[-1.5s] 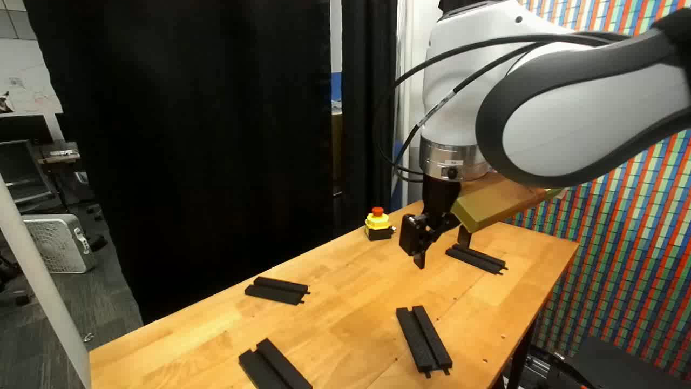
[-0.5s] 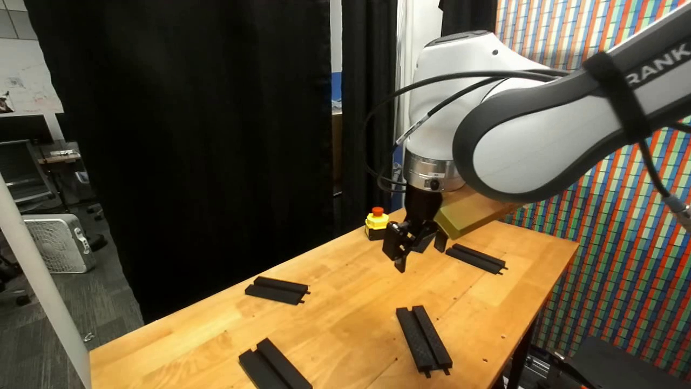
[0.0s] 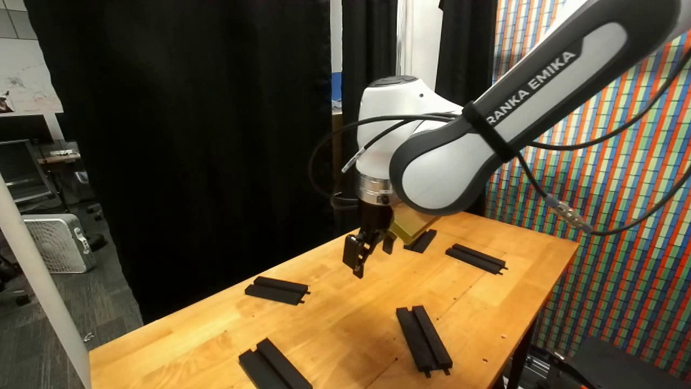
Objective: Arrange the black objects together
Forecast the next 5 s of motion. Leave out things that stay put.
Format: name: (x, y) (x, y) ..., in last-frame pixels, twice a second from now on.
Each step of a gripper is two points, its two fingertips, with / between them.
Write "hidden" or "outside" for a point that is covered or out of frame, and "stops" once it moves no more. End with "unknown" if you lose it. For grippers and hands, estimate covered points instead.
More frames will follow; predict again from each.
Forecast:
black grooved track piece: (278, 290) (278, 290) (278, 290) (278, 290) (278, 290) (278, 290) (281, 287) (286, 295) (292, 310) (293, 341) (287, 360)
gripper: (386, 252)/(360, 274) (340, 252)/(318, 274) (308, 263)/(290, 287) (300, 267)/(284, 290) (299, 275)/(285, 298) (299, 282)/(286, 304) (300, 283)/(289, 299) (307, 288)/(291, 304) (314, 304)/(294, 322) (322, 335)/(297, 355) (310, 363)/(281, 383)

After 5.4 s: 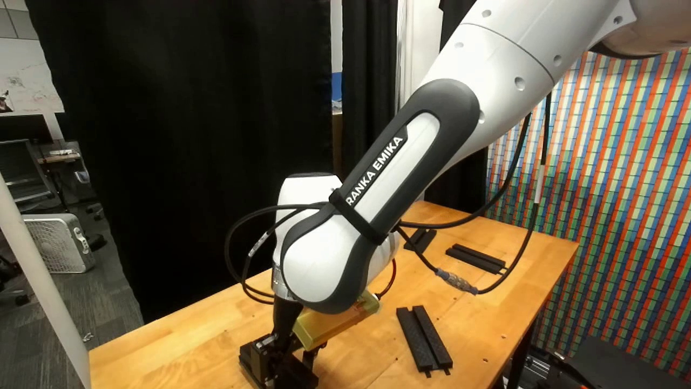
black grooved track piece: (280, 372) (274, 373) (269, 375) (265, 375) (266, 370) (269, 361) (268, 359) (271, 361) stops
gripper: (305, 371)/outside (300, 376)/outside (298, 375)/outside (293, 376)/outside (293, 367)/outside (295, 356)/(266, 380) (293, 352)/(264, 377) (295, 351)/(266, 375) (299, 345)/(259, 377) (300, 349)/(261, 381) (299, 355)/(263, 384)

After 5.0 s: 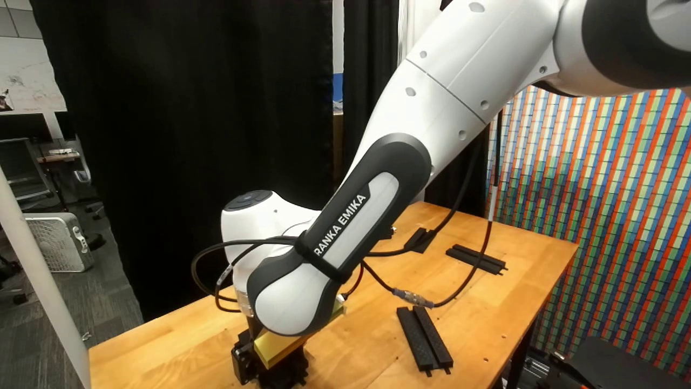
black grooved track piece: (274, 362) (297, 338) (321, 313) (344, 289) (354, 286) (363, 282) stops
black grooved track piece: (274, 365) (297, 341) (321, 317) (344, 293) (354, 289) (363, 285) stops
gripper: (299, 355)/(263, 384) (296, 352)/(267, 374) (322, 323)/(297, 339) (362, 291)/(343, 302) (380, 283)/(363, 293) (380, 287)/(364, 298) (381, 285)/(361, 299) (395, 281)/(368, 294) (438, 294)/(404, 303) (452, 313)/(413, 323) (449, 320)/(409, 328)

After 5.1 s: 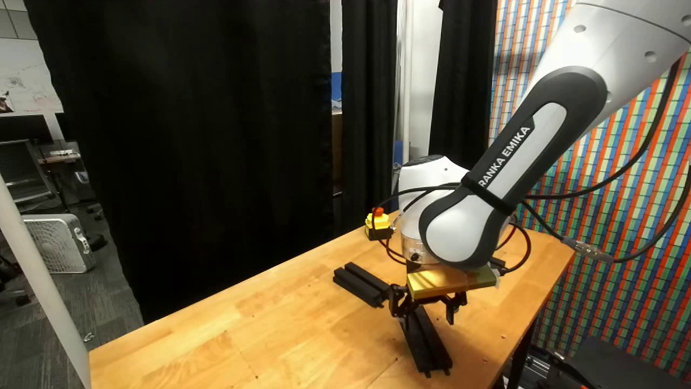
black grooved track piece: (423, 339) (423, 339) (423, 339) (422, 338) (422, 336) (427, 319) (414, 294) (390, 276) (373, 271) (366, 271) (363, 272)
gripper: (448, 321)/(408, 329) (444, 325)/(405, 332) (440, 331)/(401, 338) (439, 336)/(402, 343) (432, 334)/(404, 339) (443, 313)/(416, 320) (425, 288)/(400, 298) (398, 266)/(380, 280) (380, 263)/(365, 277) (373, 263)/(359, 276) (369, 265)/(354, 277)

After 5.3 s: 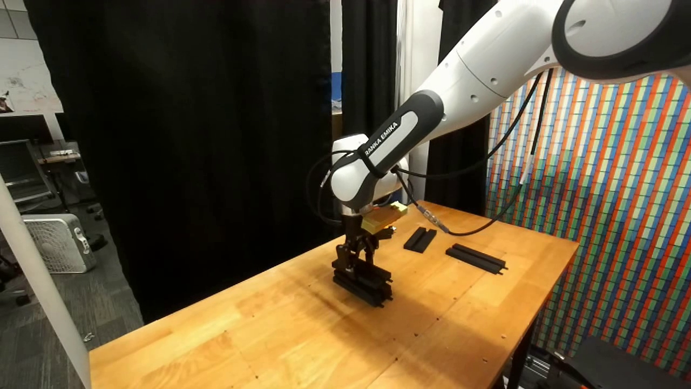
gripper: (370, 266)/(355, 278) (373, 267)/(358, 278) (372, 271)/(356, 281) (371, 271)/(355, 281) (371, 272)/(355, 282) (372, 272)/(353, 283) (375, 270)/(353, 283) (390, 245)/(367, 255) (423, 224)/(395, 228) (431, 228)/(402, 226) (429, 236)/(403, 229)

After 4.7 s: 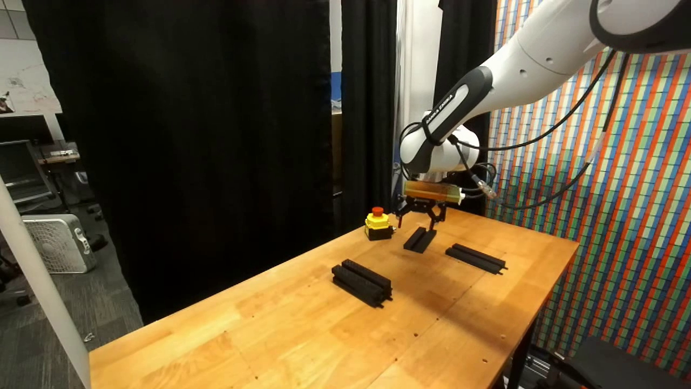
black grooved track piece: (420, 240) (420, 240) (420, 240) (420, 240) (418, 239) (420, 239) (421, 234) (407, 244) (384, 264) (366, 276) (361, 274)
gripper: (430, 231)/(402, 227) (430, 238)/(404, 230) (431, 241)/(406, 235) (432, 244)/(408, 238) (430, 242)/(412, 238) (433, 240)/(414, 238) (436, 232)/(415, 233) (419, 237)/(396, 241) (390, 258)/(368, 266) (375, 270)/(359, 282) (368, 270)/(353, 282)

